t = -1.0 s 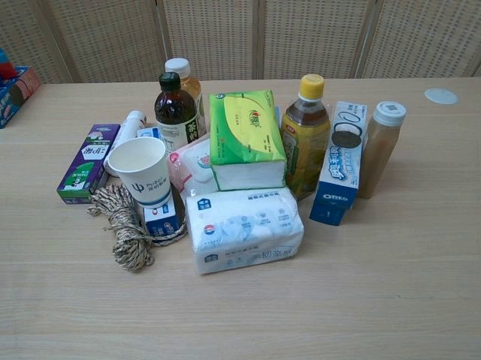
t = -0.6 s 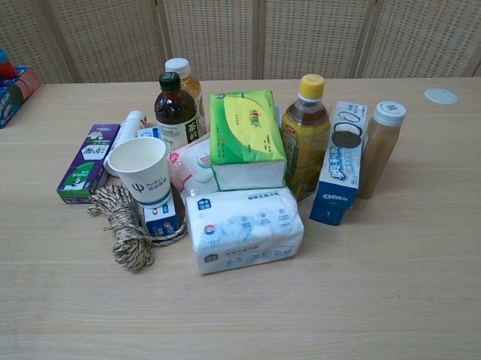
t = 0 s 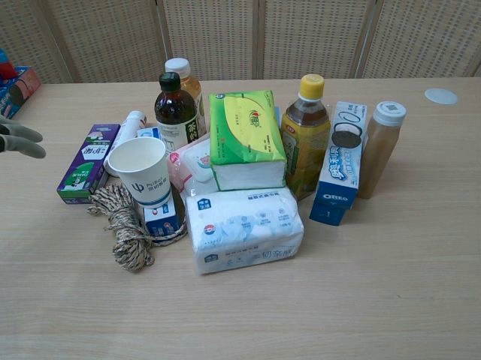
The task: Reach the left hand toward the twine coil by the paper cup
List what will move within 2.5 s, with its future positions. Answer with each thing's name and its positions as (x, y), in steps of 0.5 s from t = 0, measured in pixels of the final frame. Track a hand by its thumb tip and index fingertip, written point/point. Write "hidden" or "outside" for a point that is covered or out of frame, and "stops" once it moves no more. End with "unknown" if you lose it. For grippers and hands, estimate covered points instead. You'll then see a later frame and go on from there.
coil of twine: (128, 227) (128, 227) (128, 227) (121, 237) (98, 241) (82, 226)
left robot hand: (0, 218)/(45, 155) (42, 254)/(115, 189) (74, 265)/(138, 207) (90, 263)/(131, 221) (86, 249)/(99, 221) (71, 234)/(81, 204)

